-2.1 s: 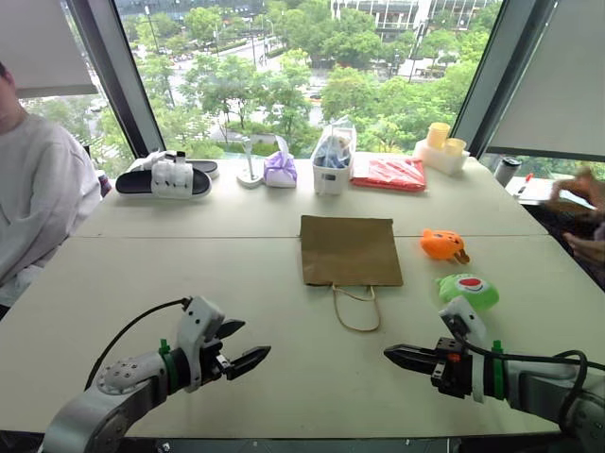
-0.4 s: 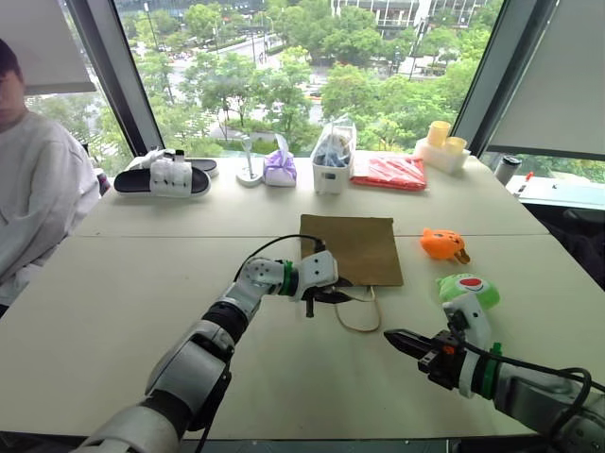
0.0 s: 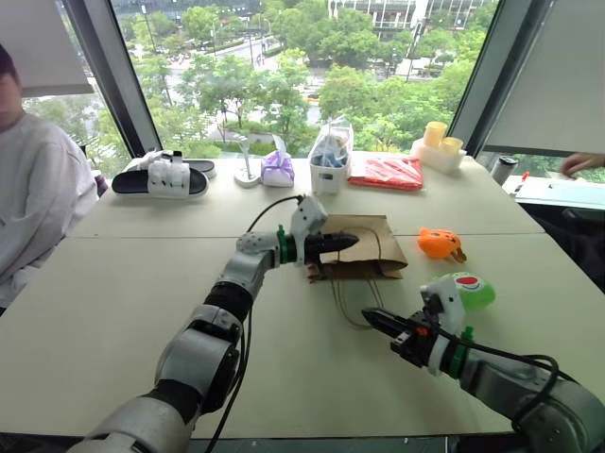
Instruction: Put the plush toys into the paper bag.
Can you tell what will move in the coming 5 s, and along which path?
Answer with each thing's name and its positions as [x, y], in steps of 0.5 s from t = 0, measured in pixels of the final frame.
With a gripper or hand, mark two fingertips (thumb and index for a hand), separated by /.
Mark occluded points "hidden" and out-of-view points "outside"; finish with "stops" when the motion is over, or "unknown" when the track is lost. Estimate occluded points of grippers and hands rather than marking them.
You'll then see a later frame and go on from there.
brown paper bag: [355, 249] [348, 251] [348, 259] [340, 259] [333, 260] [332, 256] [335, 256] [337, 257] [337, 258] [336, 263] [337, 266]
green plush toy: [464, 291] [455, 287] [455, 287] [455, 287] [455, 287] [455, 287] [453, 287] [452, 285] [411, 275] [372, 271] [355, 270]
orange plush toy: [441, 244] [429, 241] stops
left gripper: [357, 237]/[359, 240] [358, 230]/[360, 233] [370, 227]/[372, 230] [377, 202]/[379, 204] [372, 215]/[374, 218] [362, 217]/[364, 220] [365, 223]/[367, 226] [368, 227]/[370, 230] [371, 221]/[372, 224] [373, 213]/[375, 216] [369, 212]/[371, 215]
right gripper: [361, 311]/[364, 309] [354, 263]/[357, 260] [336, 268]/[340, 264] [331, 274]/[337, 266] [331, 274]/[338, 267] [367, 280]/[371, 277] [406, 278]/[416, 272] [440, 277]/[454, 268] [403, 269]/[415, 260] [363, 265]/[376, 254] [389, 242]/[410, 238]
human hand: [567, 175]/[560, 171] outside outside outside outside [571, 203]/[562, 211] [563, 191]/[552, 183] [563, 191]/[551, 174] [584, 214]/[580, 216] outside outside

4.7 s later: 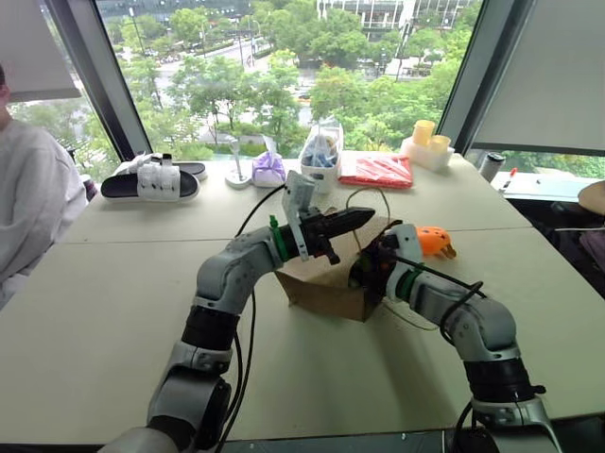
brown paper bag: [336, 266] [337, 265] [336, 264] [335, 264] [333, 264] [330, 258] [328, 254] [333, 254] [334, 257] [334, 256] [344, 257]
green plush toy: [365, 272] [349, 269] [347, 267] [345, 265] [344, 266] [338, 261] [336, 255] [338, 254] [340, 256] stops
orange plush toy: [429, 241] [426, 240] [429, 236] [431, 233] [413, 255] [386, 253] [365, 252] [366, 254] [366, 257] [365, 255] [370, 246]
left gripper: [373, 210]/[375, 212] [366, 213]/[368, 216] [363, 210]/[365, 213] [361, 207]/[363, 210] [359, 202]/[361, 205] [351, 185]/[353, 187] [344, 171]/[346, 173] [343, 169]/[346, 171] [348, 173]/[351, 175] [349, 174]/[352, 176] [343, 180]/[346, 182]
right gripper: [355, 267]/[369, 254] [411, 226]/[437, 227] [420, 232]/[440, 229] [429, 238]/[444, 230] [417, 265]/[429, 251] [383, 262]/[403, 242] [354, 261]/[380, 235] [391, 242]/[416, 231] [425, 290]/[434, 287] [411, 298]/[415, 297] [433, 240]/[437, 239]
human hand: outside outside outside outside outside outside [579, 225]/[586, 235] [564, 218]/[572, 226] [559, 216]/[567, 224] [558, 216]/[567, 224] [552, 212]/[561, 221]

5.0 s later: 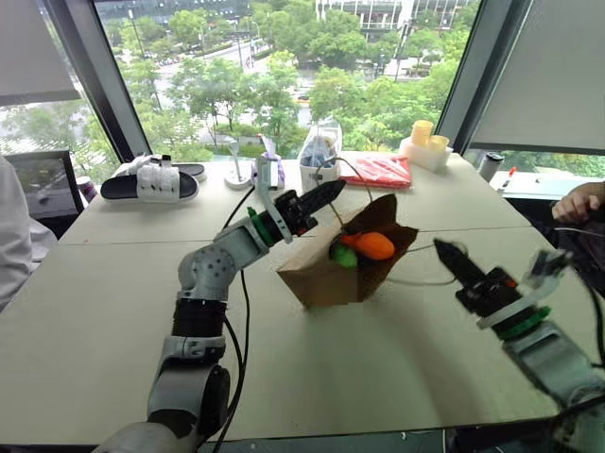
brown paper bag: [344, 257] [354, 288] [352, 292] [355, 293] [357, 293] [357, 293] [358, 294] [362, 297] [369, 296] [368, 285] [367, 274]
orange plush toy: [370, 246] [367, 273] [363, 279] [366, 282] [369, 282] [369, 282] [369, 282] hidden hidden hidden hidden
left gripper: [343, 180]/[346, 182] [334, 193]/[336, 195] [307, 215]/[312, 218] [278, 246]/[288, 250] [269, 259]/[282, 265] [275, 271]/[287, 280] [291, 291]/[306, 314] [323, 293]/[342, 333] [338, 295]/[346, 301] [332, 275]/[341, 293] [325, 255]/[337, 285]
right gripper: [433, 240]/[437, 239] [412, 210]/[416, 209] [420, 257]/[423, 255] [418, 276]/[422, 274] [430, 273]/[434, 267] [426, 297]/[430, 294] [381, 316]/[385, 315] [347, 309]/[351, 307] [372, 310]/[376, 308] [384, 317]/[387, 316] [395, 325]/[398, 324]

